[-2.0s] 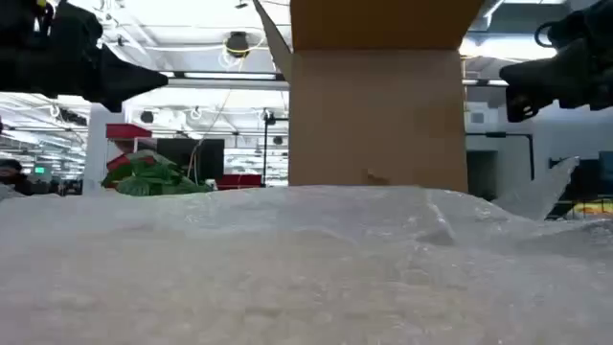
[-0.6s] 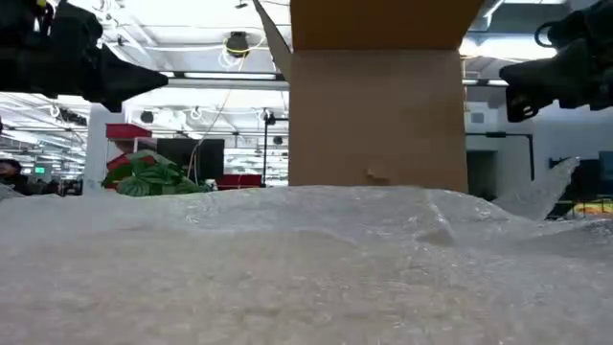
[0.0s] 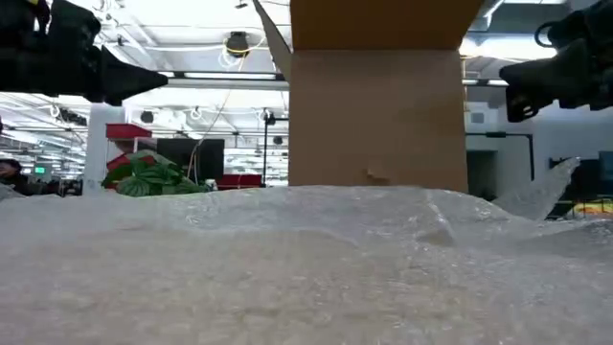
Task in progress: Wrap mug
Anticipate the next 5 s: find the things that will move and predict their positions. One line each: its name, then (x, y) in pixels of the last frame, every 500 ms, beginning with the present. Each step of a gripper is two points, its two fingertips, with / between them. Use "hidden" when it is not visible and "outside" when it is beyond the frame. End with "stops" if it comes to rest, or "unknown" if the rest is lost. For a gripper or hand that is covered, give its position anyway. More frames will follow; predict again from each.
left gripper: (169, 79)/(168, 81) (166, 58)/(167, 63) (167, 65)/(167, 70) (168, 73)/(167, 77) (169, 80)/(168, 83) stops
right gripper: (499, 72)/(501, 77) (499, 72)/(501, 77) outside outside outside outside outside outside outside outside (364, 35)/(369, 37)

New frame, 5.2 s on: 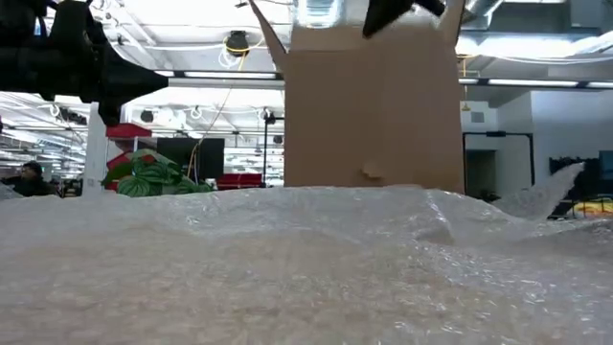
bubble wrap sheet: (311, 263) (311, 263) (311, 263) (311, 264) (313, 261) (317, 255) (318, 253) (317, 253) (316, 253) (312, 245) (306, 231)
left gripper: (169, 80)/(168, 83) (169, 80)/(168, 83) (169, 79)/(168, 82) (168, 77)/(167, 82) (120, 85)/(131, 90) (40, 100)/(72, 105) (9, 119)/(43, 124) (11, 142)/(34, 145) (13, 164)/(25, 167) (65, 155)/(72, 157) (151, 124)/(155, 125)
right gripper: (364, 35)/(369, 37) outside (501, 125)/(523, 142) (465, 188)/(491, 194) (465, 197)/(487, 197) (490, 171)/(501, 169) (496, 161)/(503, 159) (490, 163)/(496, 162) (484, 165)/(490, 165) (480, 141)/(486, 142) (477, 99)/(482, 101)

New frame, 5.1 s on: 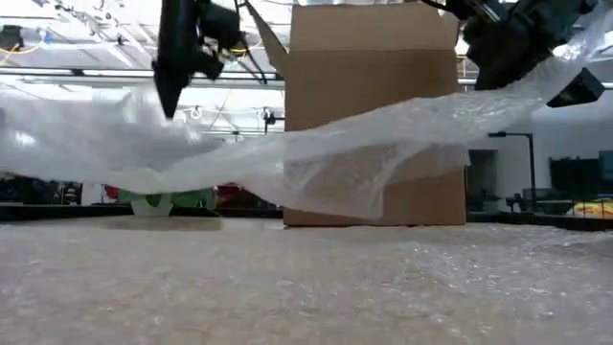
bubble wrap sheet: (305, 228) (307, 243) (309, 258) (310, 266) stops
gray and white patterned mug: hidden hidden hidden hidden hidden hidden hidden (529, 8) (406, 29) (365, 71) (353, 117)
left gripper: (168, 118)/(171, 119) (161, 107)/(168, 107) (154, 96)/(164, 95) (153, 84)/(164, 81) (177, 65)/(183, 53) (197, 45)/(200, 28) (199, 37)/(201, 18) (193, 45)/(196, 27) (169, 68)/(173, 53) (154, 68)/(157, 56) (141, 62)/(144, 53)
right gripper: (476, 91)/(482, 93) (485, 84)/(495, 94) (494, 77)/(508, 94) outside (553, 47)/(608, 75) (561, 49)/(588, 93) (556, 65)/(579, 110) outside outside outside outside

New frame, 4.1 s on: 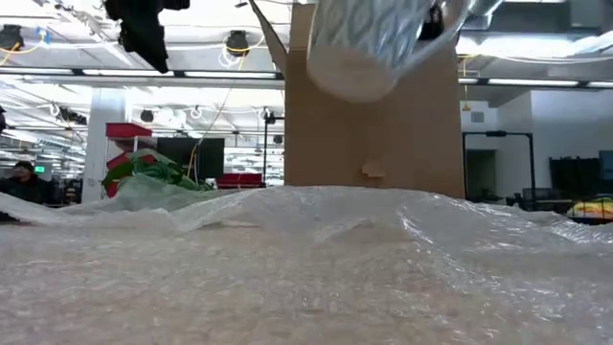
bubble wrap sheet: (310, 266) (309, 268) (307, 269) (306, 270) (305, 270) (305, 269) (305, 269) (305, 269) (305, 269) (297, 264) (278, 244)
gray and white patterned mug: (375, 34) (363, 80) (350, 126) (340, 162) (338, 170) stops
left gripper: (164, 74)/(168, 58) (151, 67)/(155, 55) (139, 61)/(142, 53) (129, 54)/(133, 49) (94, 62)/(102, 50) (74, 111)/(90, 102) (77, 157)/(99, 156) (96, 180)/(117, 182) (108, 201)/(120, 202) (134, 179)/(140, 178) (182, 81)/(187, 79)
right gripper: outside outside outside (344, 150)/(357, 151) (335, 153)/(368, 159) (350, 65)/(383, 92) (382, 5)/(396, 34) (402, 0)/(411, 11) outside outside outside

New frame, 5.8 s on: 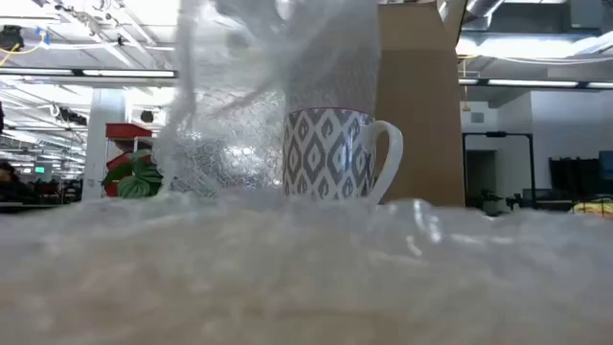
bubble wrap sheet: (295, 225) (305, 233) (304, 230) (303, 227) (303, 223) (303, 219) (303, 224) (314, 232) (327, 236) stops
right gripper: outside outside outside outside (309, 34)/(318, 34) (295, 81)/(306, 81) (308, 17)/(324, 17) outside (556, 89)/(567, 91) outside (355, 91)/(387, 93)

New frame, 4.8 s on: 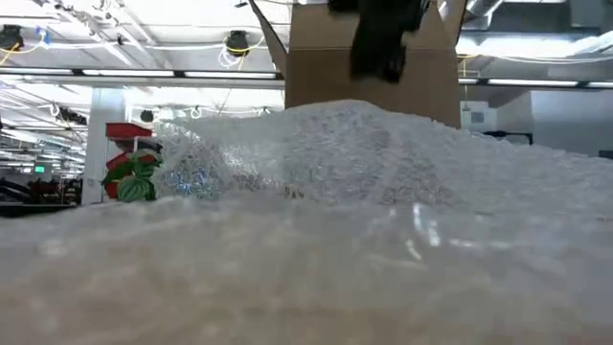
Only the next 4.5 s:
bubble wrap sheet: (324, 241) (322, 235) (322, 239) (333, 232) (326, 225) (319, 225) (316, 228) (312, 226) (315, 228) (317, 230)
left gripper: outside outside (260, 94)/(284, 50) (259, 155)/(295, 122) (264, 82)/(295, 45) (266, 11)/(292, 0) outside outside outside outside
right gripper: (358, 79)/(391, 81) (351, 110)/(381, 110) (352, 113)/(364, 114) (348, 120)/(361, 120) (347, 64)/(361, 64) (352, 72)/(366, 71) (348, 89)/(365, 88) (343, 83)/(360, 82) (345, 85)/(362, 84) (346, 88)/(364, 86)

